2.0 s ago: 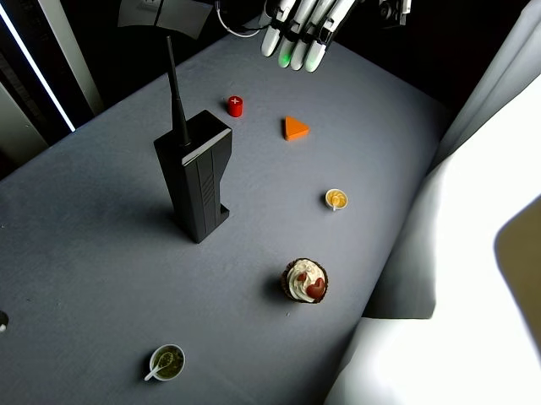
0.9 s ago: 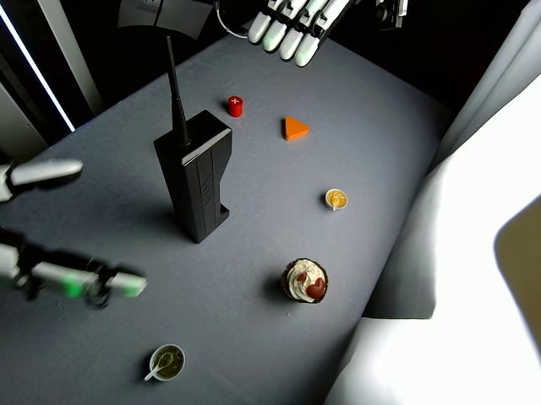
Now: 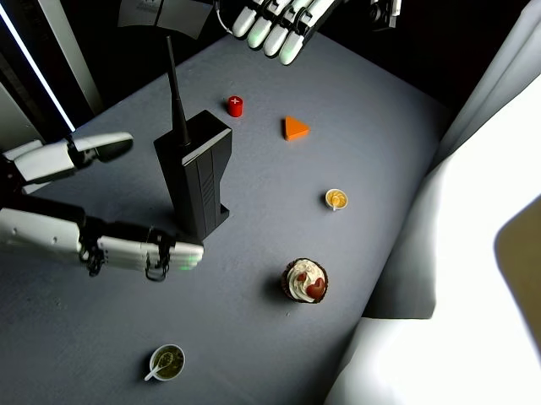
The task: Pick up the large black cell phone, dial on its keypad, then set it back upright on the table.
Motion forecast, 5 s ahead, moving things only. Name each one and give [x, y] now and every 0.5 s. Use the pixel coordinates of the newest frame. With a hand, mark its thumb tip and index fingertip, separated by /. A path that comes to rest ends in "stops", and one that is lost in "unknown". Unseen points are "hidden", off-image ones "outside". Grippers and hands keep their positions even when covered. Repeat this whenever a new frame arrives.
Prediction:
large black cell phone: [194, 172] [194, 172] [194, 172] [194, 172] [195, 170] [195, 162] [196, 151] [204, 143] [222, 132] [242, 112] [243, 113]
left robot hand: [132, 141]/[203, 249] [138, 131]/[211, 247] [151, 124]/[226, 227] [164, 123]/[241, 214] [172, 127]/[245, 188] [171, 124]/[237, 143] [170, 112]/[240, 129] [174, 103]/[253, 117] [188, 93]/[274, 103] [202, 73]/[298, 79] [204, 73]/[298, 80]
right robot hand: [252, 5]/[238, 35] [253, 5]/[238, 35] [254, 5]/[239, 32] [254, 4]/[239, 31] [256, 4]/[241, 32] [270, 5]/[259, 36] [300, 9]/[285, 49] [322, 18]/[288, 69] [317, 35]/[280, 82] [302, 58]/[275, 94] [308, 65]/[282, 105]

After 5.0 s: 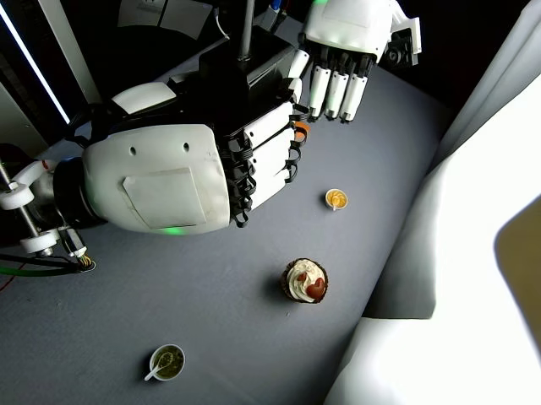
large black cell phone: [243, 113] [245, 115] [251, 112] [253, 113] [254, 115] [254, 118] [254, 149] [243, 182] [222, 206] [206, 235] [208, 243]
left robot hand: [204, 73]/[298, 80] [205, 75]/[300, 81] [211, 72]/[309, 77] [211, 73]/[312, 79] [210, 74]/[314, 81] [209, 75]/[317, 83] [209, 104]/[321, 116] [200, 138]/[306, 156] [177, 165]/[280, 184] [180, 194]/[258, 221] [188, 205]/[256, 231]
right robot hand: [308, 65]/[282, 105] [292, 74]/[264, 112] [303, 72]/[278, 112] [303, 76]/[280, 117] [300, 82]/[280, 124] [296, 87]/[280, 130] [298, 59]/[278, 99] [282, 37]/[263, 85] [305, 20]/[289, 75] [317, 6]/[333, 91] [308, 2]/[343, 111]

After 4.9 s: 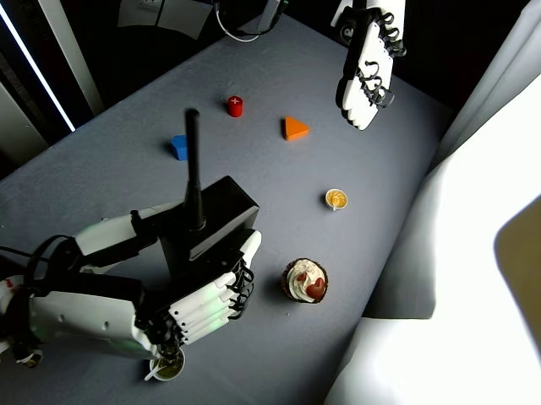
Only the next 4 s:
large black cell phone: [209, 244] [205, 241] [205, 234] [201, 234] [195, 238] [195, 238] [194, 238] [189, 237] [187, 237]
left robot hand: [188, 205]/[258, 232] [188, 205]/[249, 229] [185, 200]/[248, 220] [180, 201]/[244, 219] [174, 206]/[239, 224] [174, 207]/[248, 235] [164, 198]/[259, 256] [146, 183]/[265, 280] [136, 174]/[269, 294]
right robot hand: [309, 1]/[345, 109] [301, 6]/[334, 119] [299, 5]/[328, 119] [299, 3]/[327, 117] [300, 1]/[331, 115] [300, 1]/[331, 113] [301, 1]/[332, 112] [303, 0]/[335, 111] [303, 0]/[336, 110]

